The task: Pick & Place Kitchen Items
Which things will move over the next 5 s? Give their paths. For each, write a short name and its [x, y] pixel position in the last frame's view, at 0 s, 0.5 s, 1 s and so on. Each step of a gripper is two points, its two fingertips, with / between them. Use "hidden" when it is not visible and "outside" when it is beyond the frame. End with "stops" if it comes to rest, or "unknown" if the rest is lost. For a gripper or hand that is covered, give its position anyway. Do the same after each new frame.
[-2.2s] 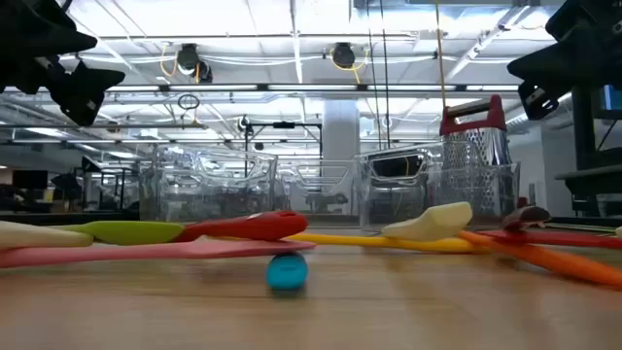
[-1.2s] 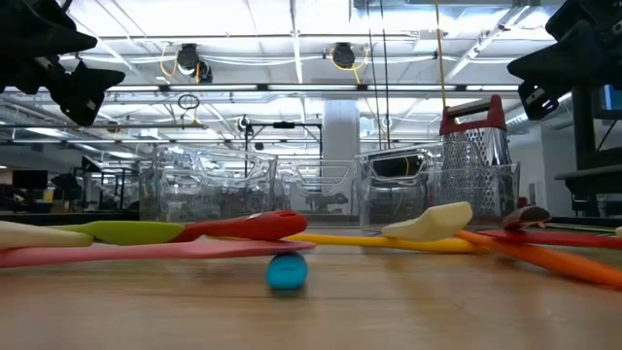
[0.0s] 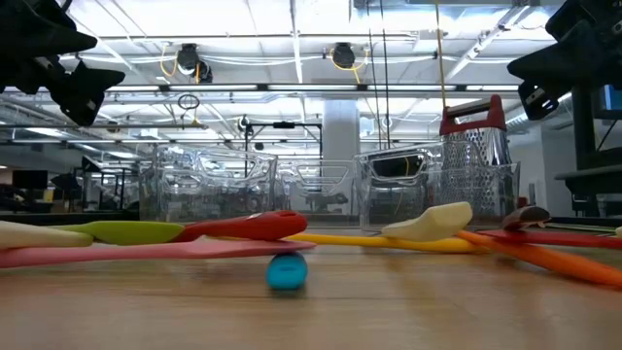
robot's left gripper: [123, 77]/[94, 45] [123, 77]/[94, 45] [123, 77]/[94, 45] [125, 77]/[98, 45] [137, 30]/outside [129, 98]/[122, 62] [73, 162]/[54, 149] [29, 194]/outside [41, 190]/[24, 171] [80, 167]/[50, 143] [37, 229]/outside

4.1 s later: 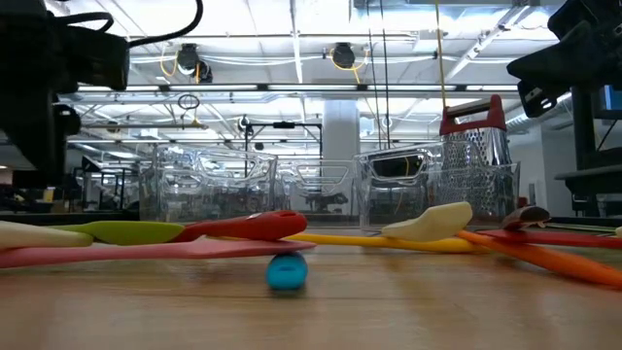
green silicone spoon: [102, 232] [102, 232] [102, 232] [102, 232] [102, 232] [93, 229] [90, 195] [124, 129] [191, 80] [258, 31] [240, 39]
off-white rounded utensil: [41, 235] [41, 235] [41, 235] [41, 235] [41, 235] [31, 234] [20, 232] [14, 230] stops
robot's left gripper: [60, 187]/[48, 169] [81, 168]/[50, 143] [27, 246]/outside [30, 265]/outside [34, 262]/outside outside outside [13, 121]/[6, 118] [157, 9]/[156, 1] [270, 40]/[274, 35] [239, 41]/[242, 38]
robot's right gripper: [514, 78]/[513, 78] [514, 78]/[513, 78] [514, 78]/[513, 78] [514, 78]/[513, 78] [514, 78]/[513, 78] [514, 78]/[513, 78] [514, 78]/[513, 78] [514, 78]/[514, 78] [509, 67]/[509, 67] [506, 59]/[506, 60] [506, 61]/[506, 61]

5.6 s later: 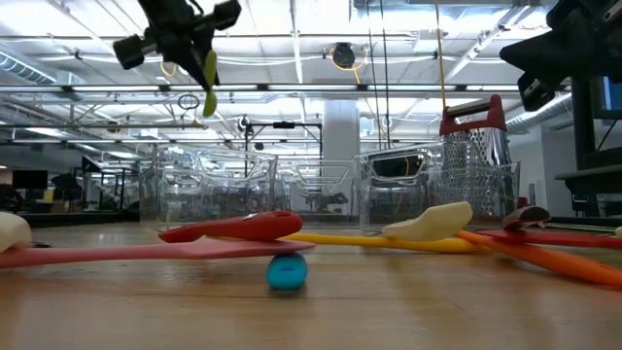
green silicone spoon: [210, 84] [217, 141] [218, 168] [217, 183] [218, 185] [216, 190] [215, 201] [215, 215] [215, 221] stops
robot's left gripper: [214, 91]/[217, 89] [222, 149]/[225, 148] [218, 175]/[222, 174] [215, 190]/[220, 189] [214, 190]/[222, 189] [213, 190]/[221, 189] [205, 203]/[226, 201] [217, 165]/[247, 157] [253, 105]/[278, 85] [283, 52]/[305, 20] [296, 17]/outside

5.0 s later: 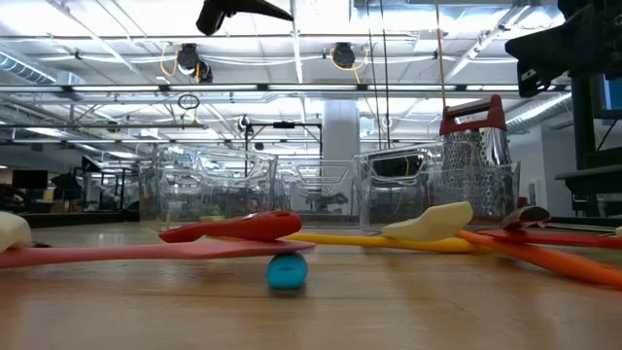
robot's left gripper: [296, 17]/outside [292, 12]/outside outside [209, 3]/outside [184, 25]/outside [154, 28]/outside [157, 47]/[133, 5] [160, 51]/[136, 13] [149, 39]/outside [157, 47]/[125, 9] [157, 47]/[125, 9]
robot's right gripper: [512, 55]/[511, 56] [512, 57]/[511, 57] [503, 58]/[503, 58] [486, 31]/[486, 31] [464, 3]/[464, 3] [462, 18]/[462, 18] [562, 43]/[562, 43] [567, 68]/[567, 68] [530, 98]/[530, 98] [561, 106]/[561, 106] [549, 82]/[549, 82]

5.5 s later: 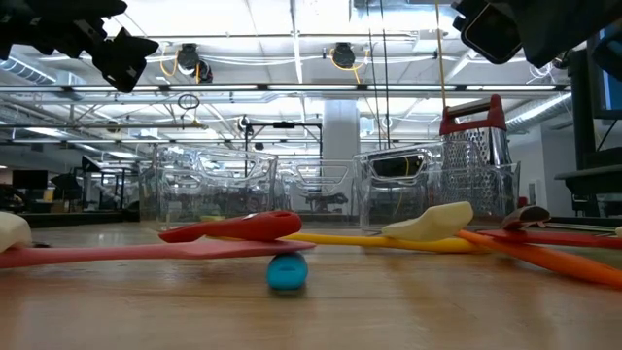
brown wooden spoon: [523, 219] [523, 219] [523, 219] [523, 219] [523, 219] [523, 219] [523, 219] [523, 219] [519, 218] [513, 218] [507, 217]
cream-handled utensil: [430, 223] [430, 223] [430, 223] [430, 223] [430, 223] [430, 223] [430, 223] [430, 223] [425, 224] [418, 226] [411, 227]
robot's left gripper: [158, 46]/[125, 9] [158, 46]/[125, 9] [158, 46]/[125, 9] [158, 46]/[126, 9] [158, 46]/[126, 9] [154, 58]/[122, 23] [155, 57]/[122, 23] [158, 61]/[128, 28] stops
robot's right gripper: [541, 80]/[541, 80] [521, 83]/[521, 83] [519, 84]/[519, 84] [497, 99]/[497, 99] [484, 102]/[485, 102] [476, 111]/[493, 123] [471, 108]/[519, 130] [470, 139]/[521, 160] [469, 181]/[527, 203] [483, 197]/[540, 215] [469, 234]/[527, 254]

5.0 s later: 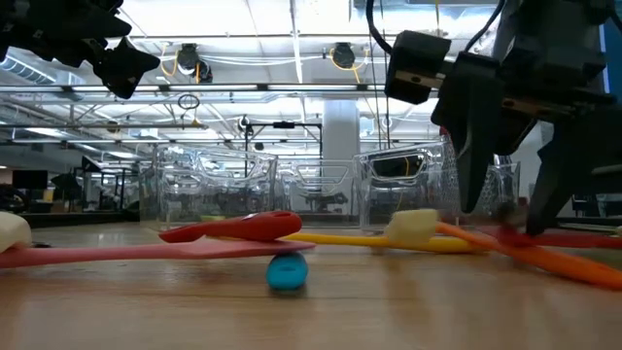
brown wooden spoon: [507, 217] [507, 215] [507, 214] [511, 169] [523, 139] [533, 148] [506, 133] [543, 204] [555, 222] stops
cream-handled utensil: [411, 227] [386, 225] [362, 223] [369, 222] [409, 222] [433, 223] stops
robot's left gripper: [159, 63]/[130, 31] [159, 63]/[130, 31] [159, 63]/[130, 32] [159, 63]/[130, 32] [159, 63]/[131, 31] [160, 61]/[132, 28] [164, 54]/[141, 16] [169, 58]/[149, 22] [170, 60]/[151, 25] stops
robot's right gripper: [469, 234]/[527, 254] [477, 238]/[529, 255] [497, 245]/[510, 250] [501, 170]/[510, 173] [548, 115]/[548, 115] [563, 137]/[563, 137] [520, 122]/[520, 122] [533, 121]/[533, 121] [558, 106]/[558, 106] [515, 96]/[551, 112] [554, 144]/outside

